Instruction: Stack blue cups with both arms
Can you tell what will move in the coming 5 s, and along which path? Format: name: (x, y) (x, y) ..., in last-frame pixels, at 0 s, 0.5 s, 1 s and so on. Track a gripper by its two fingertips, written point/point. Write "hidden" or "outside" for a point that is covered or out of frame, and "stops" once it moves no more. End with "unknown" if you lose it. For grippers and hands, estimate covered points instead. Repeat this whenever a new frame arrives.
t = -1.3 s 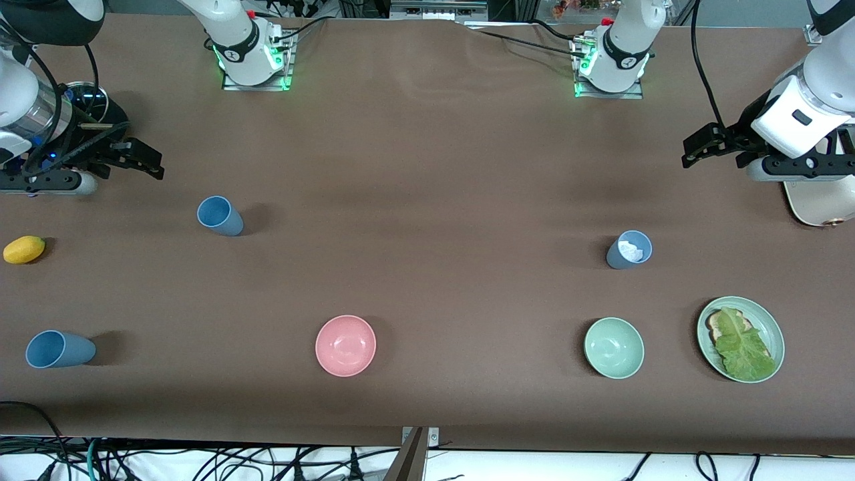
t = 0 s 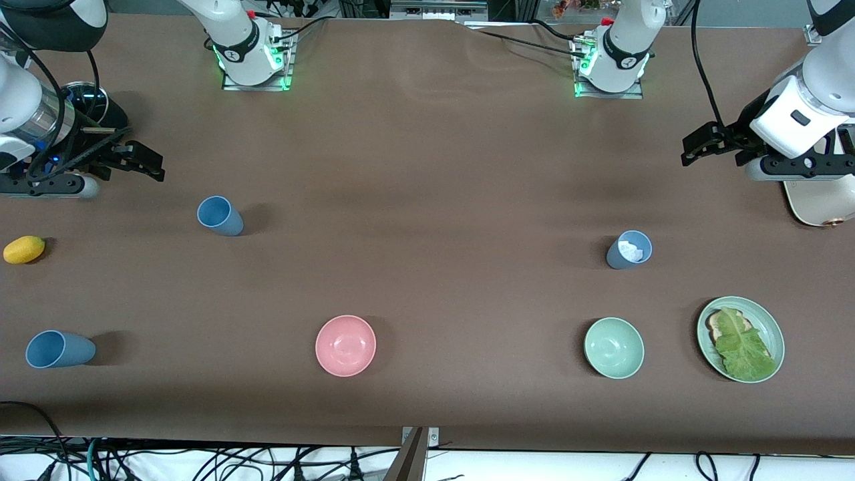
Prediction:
blue cup with pale interior: (629, 250) (629, 250) (629, 250) (629, 250) (629, 250) (629, 250) (629, 250) (629, 250) (627, 249) (594, 243) (522, 231)
robot's left gripper: (685, 161)/(734, 161) (684, 160)/(733, 160) (683, 157)/(732, 157) (682, 157)/(731, 157) (681, 157)/(731, 158) (674, 168)/(722, 170) (661, 229)/(704, 234) (648, 251)/(686, 258) (635, 248)/(646, 251) (626, 252)/(628, 252) (526, 224)/(528, 224)
robot's right gripper: (112, 177)/(161, 177) (112, 176)/(161, 177) (112, 176)/(161, 177) (112, 176)/(161, 177) (112, 176)/(161, 177) (125, 181)/(172, 182) (184, 208)/(222, 208) (204, 199)/(240, 199) (214, 203)/(246, 202) (224, 205)/(233, 205) (226, 212)/(227, 212)

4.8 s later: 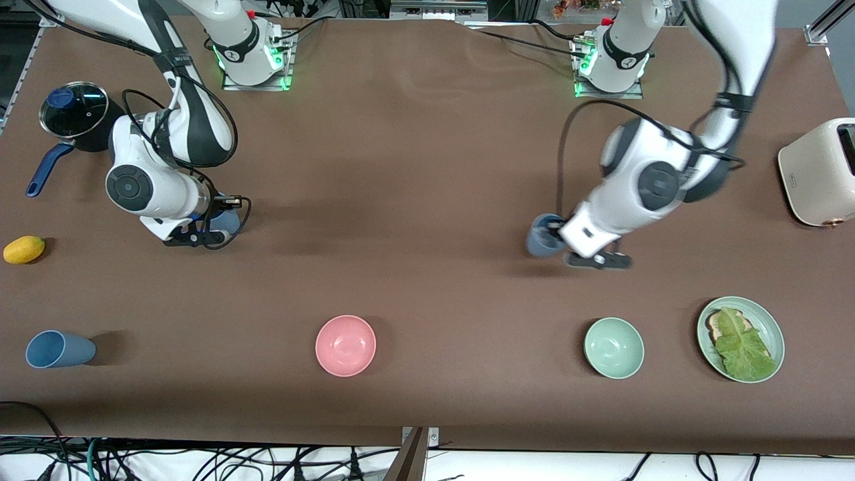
blue cup: (218, 219) (257, 224) (301, 227) hidden (430, 215) (449, 219) (459, 220) stops
blue cup with pale interior: (546, 235) (478, 223) (460, 226) stops
robot's left gripper: (560, 237)/(563, 237) (483, 215)/(485, 215) (466, 224)/(481, 223) (488, 219)/(527, 214) (579, 237)/(622, 237) (600, 238)/(644, 240) (603, 238)/(647, 240) (605, 240)/(649, 242) (622, 228)/(669, 230) (684, 187)/(735, 187) (680, 157)/(734, 160)
robot's right gripper: (226, 207)/(228, 207) (254, 213)/(256, 213) (309, 213)/(311, 213) (383, 207)/(385, 208) (440, 204)/(441, 204) (466, 208)/(468, 208) (468, 210)/(470, 210) (465, 212)/(469, 213) (446, 204)/(479, 209) (335, 224)/(376, 225) (230, 235)/(273, 236)

